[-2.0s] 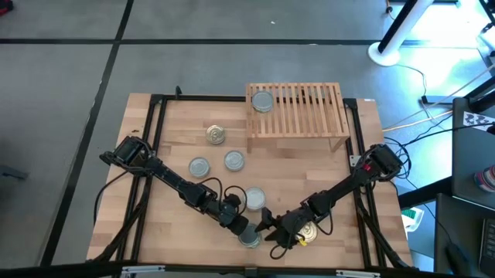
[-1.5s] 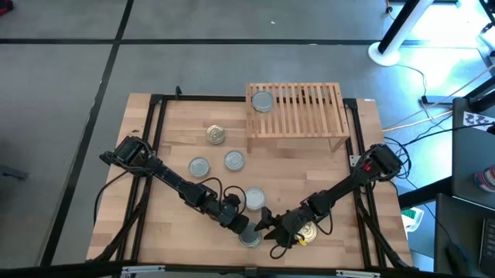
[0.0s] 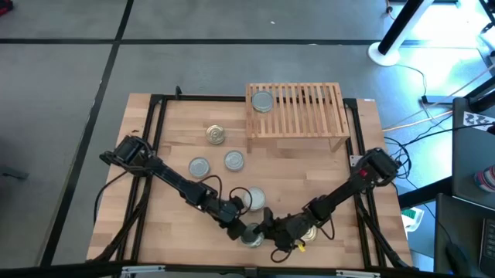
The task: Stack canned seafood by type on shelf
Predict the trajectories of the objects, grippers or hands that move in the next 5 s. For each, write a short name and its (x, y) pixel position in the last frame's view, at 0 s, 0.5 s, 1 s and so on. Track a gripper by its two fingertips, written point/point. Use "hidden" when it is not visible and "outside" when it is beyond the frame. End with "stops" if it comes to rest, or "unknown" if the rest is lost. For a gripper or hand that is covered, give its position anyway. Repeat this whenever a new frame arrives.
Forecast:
silver can: (252, 236) (256, 214) (265, 185) (268, 119) (264, 104) (263, 101) (263, 101) (263, 100) (263, 100) (263, 97) (263, 95)
robot's left gripper: (239, 233)/(241, 236) (235, 233)/(236, 234) (243, 208)/(243, 208) (257, 165)/(257, 165) (261, 117)/(261, 117) (266, 111)/(266, 111) (271, 109)/(271, 109) (270, 108)/(270, 108) (268, 106)/(268, 106) (267, 105)/(267, 105) (266, 103)/(266, 103)
robot's right gripper: (256, 235)/(252, 230) (256, 226)/(254, 220) (268, 185)/(269, 179) (269, 123)/(271, 116) (266, 107)/(267, 100) stops

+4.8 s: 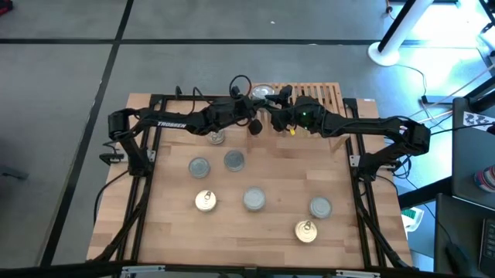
robot's left gripper: (265, 102)/(265, 102) (265, 102)/(265, 102) (264, 102)/(264, 102) (263, 120)/(263, 120) (257, 179)/(257, 179) (259, 207)/(257, 215) (255, 206)/(253, 213) (249, 204)/(246, 211) (248, 203)/(247, 206) (248, 204)/(248, 204) (252, 205)/(252, 205)
robot's right gripper: (264, 106)/(265, 97) (264, 106)/(265, 97) (268, 105)/(269, 95) (269, 123)/(269, 114) (272, 168)/(271, 158) (281, 209)/(276, 199) (277, 214)/(272, 205) (272, 216)/(267, 207) (272, 216)/(267, 207) (271, 212)/(266, 204) (266, 211)/(262, 202)

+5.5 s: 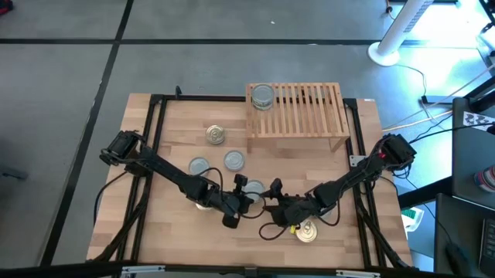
silver can: (254, 192) (255, 192) (256, 192) (257, 192) (256, 190) (258, 166) (261, 130) (264, 102) (265, 93) stops
robot's left gripper: (254, 201)/(254, 201) (256, 201)/(256, 201) (257, 201)/(257, 201) (258, 201)/(258, 201) (258, 198)/(258, 203) (252, 179)/(252, 188) (246, 149)/(247, 156) (250, 122)/(251, 126) (260, 108)/(260, 108) (266, 106)/(266, 106) (267, 104)/(267, 104)
robot's right gripper: (262, 207)/(259, 195) (264, 208)/(258, 195) (264, 201)/(259, 189) (262, 197)/(260, 191) (261, 197)/(259, 191) (258, 179)/(257, 174) (268, 134)/(267, 129) (269, 107)/(269, 101) (269, 100)/(269, 93) stops

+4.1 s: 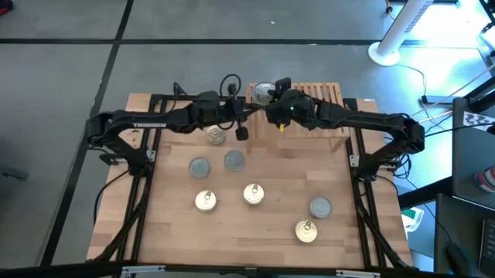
robot's left gripper: (262, 107)/(262, 107) (267, 105)/(267, 105) (267, 103)/(267, 104) (266, 102)/(266, 103) (265, 103)/(265, 103) (264, 101)/(264, 102) (261, 96)/(261, 97) (264, 104)/(264, 104) (261, 152)/(261, 152) (255, 207)/(255, 207) (257, 205)/(257, 206)
robot's right gripper: (270, 99)/(269, 92) (265, 100)/(265, 92) (267, 98)/(267, 90) (268, 101)/(267, 93) (268, 101)/(267, 94) (268, 104)/(266, 92) (268, 104)/(266, 91) (274, 100)/(273, 87) (283, 140)/(282, 126) (283, 199)/(278, 185) (278, 208)/(274, 194)

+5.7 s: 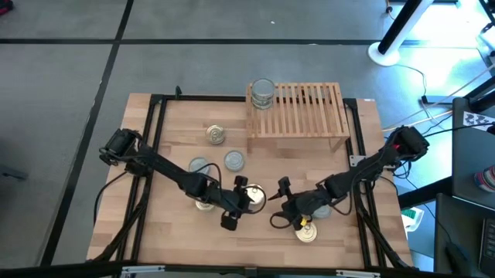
robot's left gripper: (254, 203)/(252, 211) (252, 201)/(249, 207) (249, 199)/(247, 202) (248, 200)/(248, 200) (251, 200)/(251, 200) (253, 200)/(253, 200) (255, 198)/(255, 198) (256, 198)/(256, 198) stops
robot's right gripper: (273, 215)/(268, 201) (271, 216)/(266, 203) (268, 214)/(263, 201) (266, 212)/(262, 199) (263, 208)/(259, 197) (262, 204)/(259, 194) (262, 202)/(259, 193) (263, 200)/(259, 191) (263, 203)/(259, 195) (264, 200)/(260, 192) (264, 197)/(261, 190)

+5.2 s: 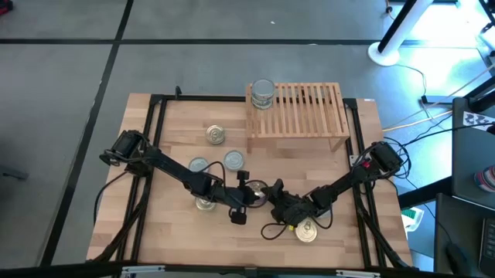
purple can with gold lid: (257, 191) (256, 189) (264, 174) (284, 137) (291, 118) (294, 103) (298, 100) (297, 102) stops
robot's left gripper: (260, 198)/(260, 198) (260, 195)/(260, 200) (254, 184)/(254, 192) (249, 177)/(249, 185) (268, 154)/(269, 162) (280, 119)/(283, 126) (292, 111)/(295, 116) (289, 112)/(292, 117) (289, 110)/(292, 115) (287, 107)/(291, 112) (287, 107)/(291, 111)
robot's right gripper: (264, 196)/(261, 191) (261, 197)/(259, 191) (266, 185)/(265, 178) (289, 145)/(291, 137) (297, 115)/(299, 107) (299, 108)/(301, 100) (301, 109)/(302, 100) (302, 111)/(302, 102) (300, 113)/(300, 104) stops

